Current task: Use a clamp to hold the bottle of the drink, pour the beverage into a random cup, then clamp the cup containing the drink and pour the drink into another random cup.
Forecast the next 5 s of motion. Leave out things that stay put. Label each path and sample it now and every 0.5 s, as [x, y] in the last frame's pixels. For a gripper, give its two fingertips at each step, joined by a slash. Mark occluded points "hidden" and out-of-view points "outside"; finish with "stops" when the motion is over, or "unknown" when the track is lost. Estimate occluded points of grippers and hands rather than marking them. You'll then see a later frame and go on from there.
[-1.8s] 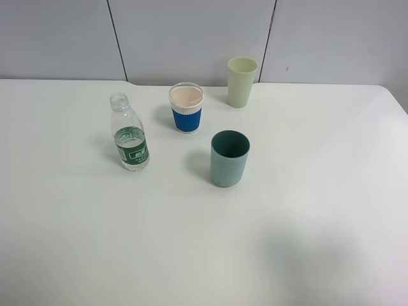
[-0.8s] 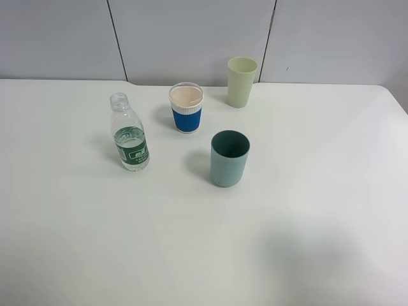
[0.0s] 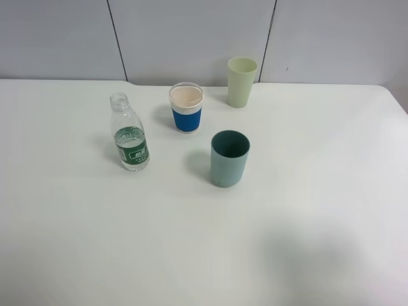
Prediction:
left gripper: outside outside outside outside [3, 170]/[1, 168] [53, 190]/[49, 184] [56, 176]/[53, 169] [60, 161]/[58, 154] [89, 169]/[78, 162] [118, 175]/[97, 163] [139, 165]/[106, 144]

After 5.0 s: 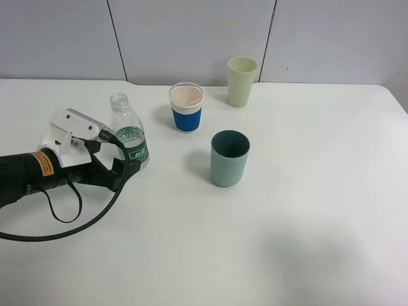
clear plastic bottle with green label: [129, 134] [129, 134] [129, 134] [123, 130] [118, 121] [127, 113] [148, 106] [164, 104] [177, 108] [178, 110] [177, 107]
left gripper: [140, 164]/[107, 143] [153, 150]/[114, 130] [157, 145]/[118, 127] [141, 139]/[119, 128] [136, 128]/[112, 120] [143, 123]/[118, 111] [157, 121]/[136, 100] [167, 118]/[154, 91] [175, 122]/[170, 88] [175, 124]/[173, 91] [175, 120]/[177, 87]

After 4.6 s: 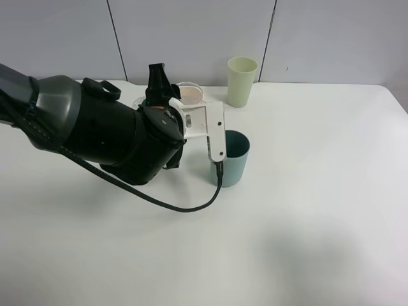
clear plastic bottle with green label: [178, 111] [177, 105] [176, 99] [176, 93] [177, 89] [176, 86] [174, 81] [172, 76] [171, 74] [185, 61] [198, 54]
left gripper: [175, 124]/[174, 91] [174, 119]/[178, 86] [173, 113]/[181, 80] [172, 106]/[184, 75] [173, 103]/[186, 72] [171, 99]/[186, 69] [169, 94]/[185, 67] [167, 90]/[186, 65] [165, 86]/[188, 64] [176, 73]/[203, 57] [187, 64]/[216, 52]

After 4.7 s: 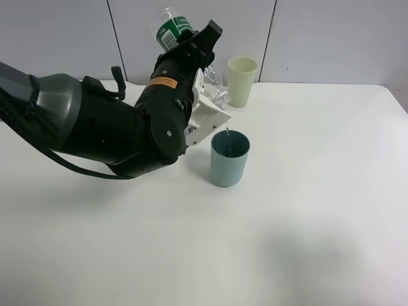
clear plastic bottle with green label: [191, 56] [202, 52] [202, 52] [183, 58] [129, 77] [86, 86] [61, 92] [64, 112] [79, 128] [82, 133] [85, 135]
left gripper: [181, 68]/[210, 54] [191, 62]/[220, 51] [189, 63]/[213, 44] [168, 72]/[178, 32] [136, 96]/[116, 59] [111, 102]/[78, 84] [89, 102]/[59, 91] [88, 120]/[61, 110] [101, 137]/[75, 126] [104, 141]/[79, 130] [106, 143]/[81, 132]

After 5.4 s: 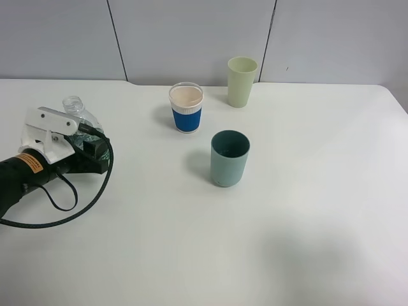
left gripper: [109, 143]/[84, 133] [119, 151]/[76, 133] [105, 135]/[60, 121] [54, 87]/[33, 74] outside outside outside outside outside outside outside

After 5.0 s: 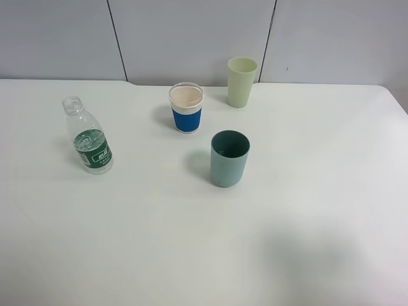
right gripper: outside outside outside outside outside outside outside outside [258, 108]/[256, 100] [245, 150]/[244, 141] [255, 177]/[253, 169]

